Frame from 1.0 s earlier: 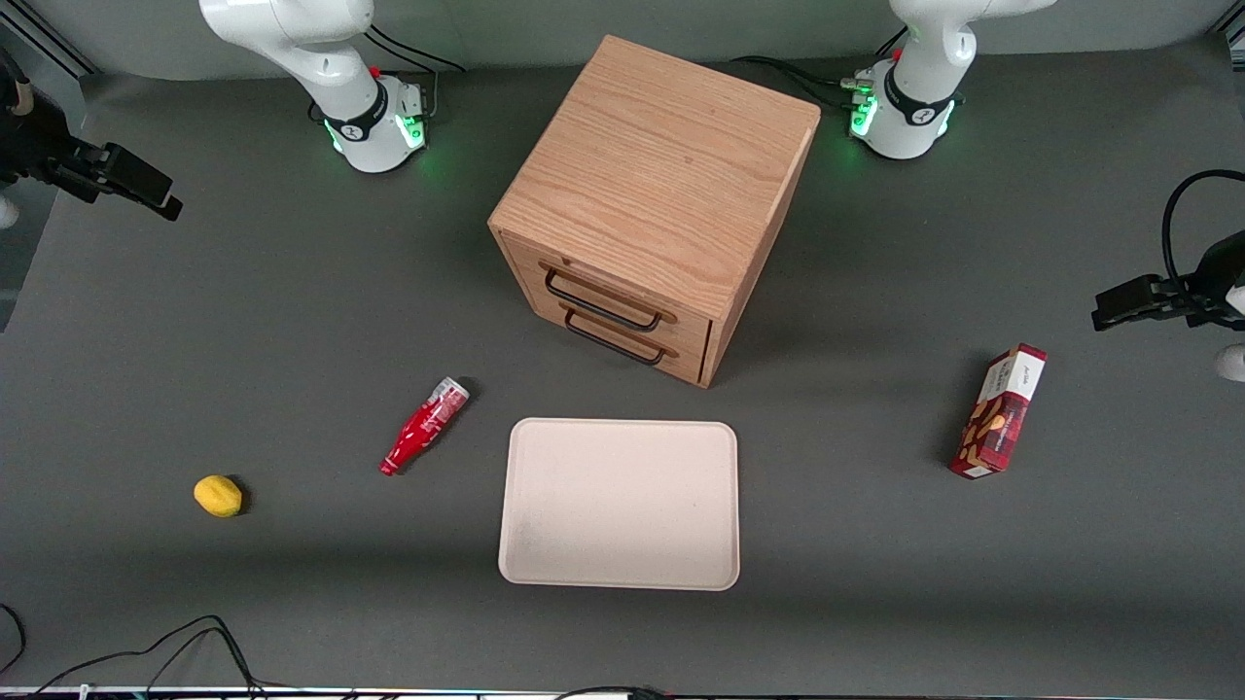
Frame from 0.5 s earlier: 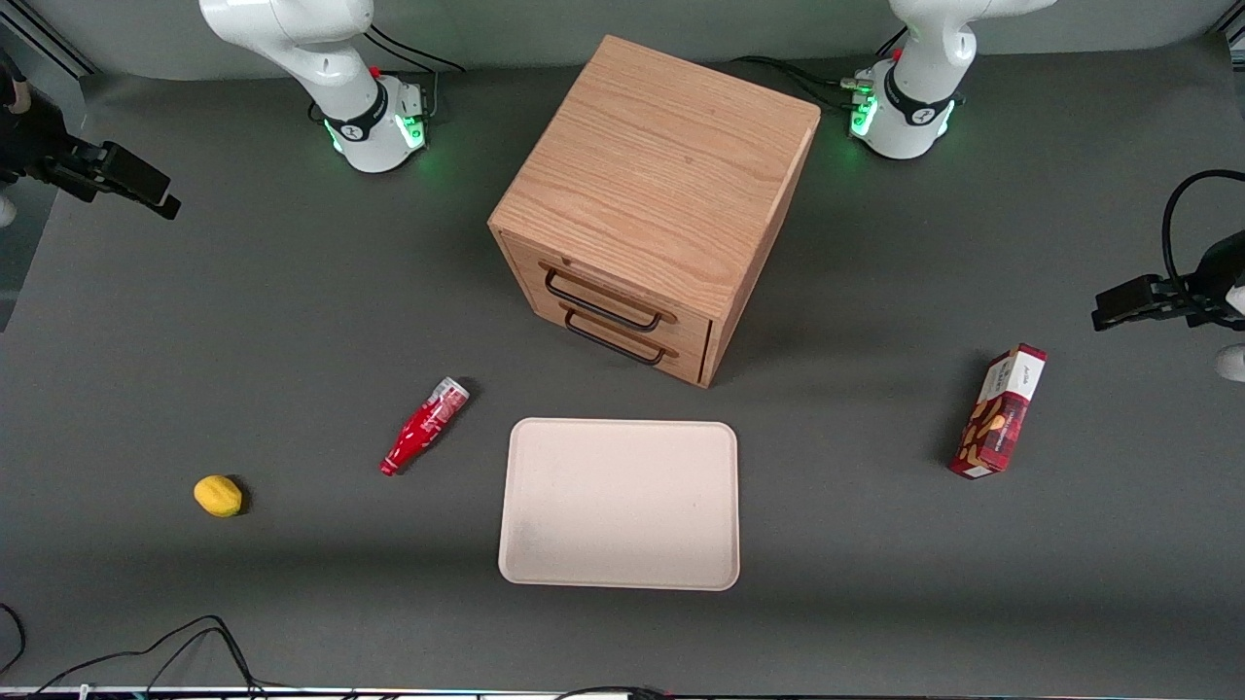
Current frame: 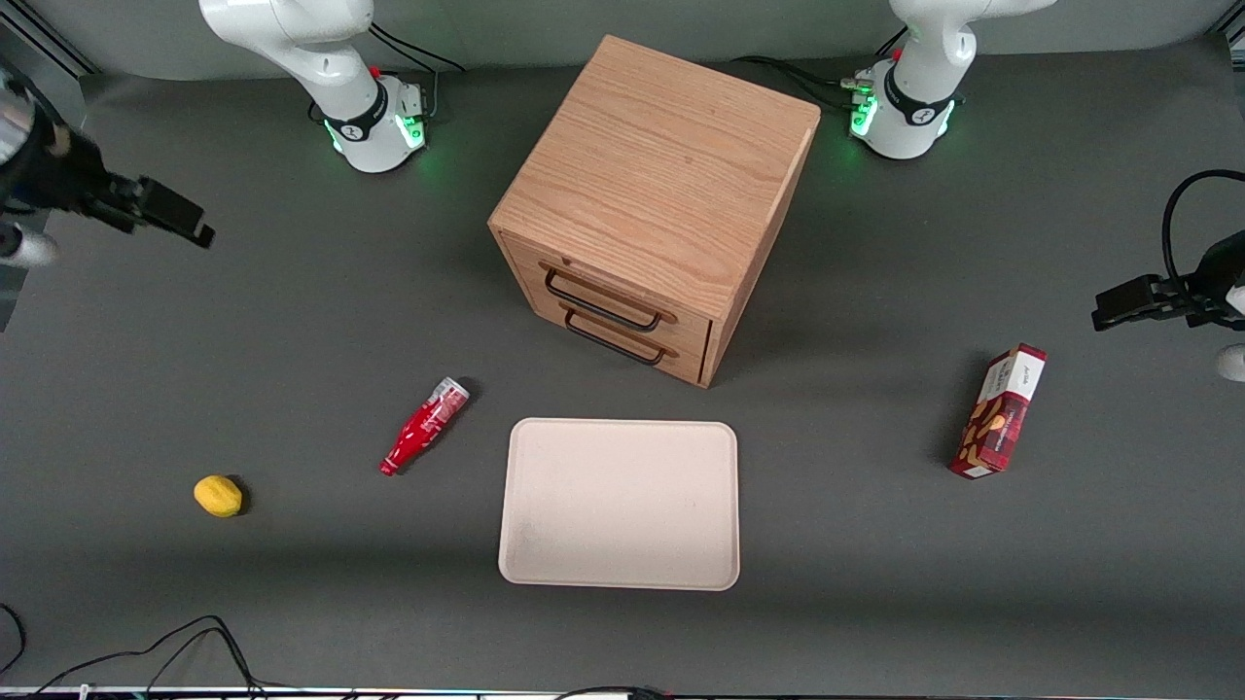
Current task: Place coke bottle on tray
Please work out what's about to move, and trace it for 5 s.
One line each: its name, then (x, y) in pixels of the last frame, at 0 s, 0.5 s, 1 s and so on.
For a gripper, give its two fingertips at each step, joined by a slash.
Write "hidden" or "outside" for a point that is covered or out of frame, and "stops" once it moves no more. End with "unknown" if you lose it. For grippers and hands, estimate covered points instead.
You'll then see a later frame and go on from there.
red coke bottle: (426, 424) (426, 424) (426, 424) (426, 424) (429, 424) (435, 440) (442, 463) (474, 486) (515, 510) stops
gripper: (143, 231)/(212, 244) (317, 380)/(367, 407) (393, 424)/(433, 452) (410, 408)/(447, 436) (420, 411)/(446, 428) (411, 414)/(437, 427) (399, 436)/(433, 442) (498, 491)/(526, 495) (507, 501)/(535, 501) stops

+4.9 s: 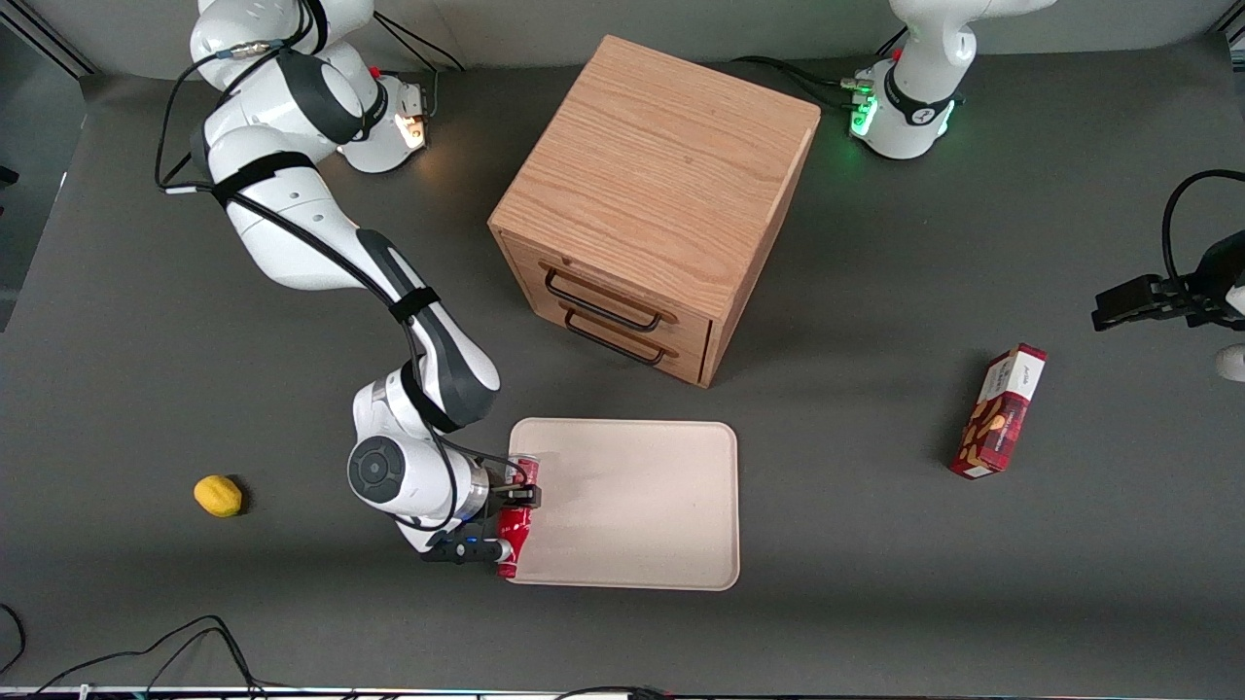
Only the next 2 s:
red coke bottle: (517, 513) (528, 511) (546, 511) (564, 511) (578, 511)
gripper: (507, 503)/(536, 502) (495, 504)/(545, 502) (486, 509)/(537, 506) (322, 464)/(387, 468) (151, 328)/(221, 345)

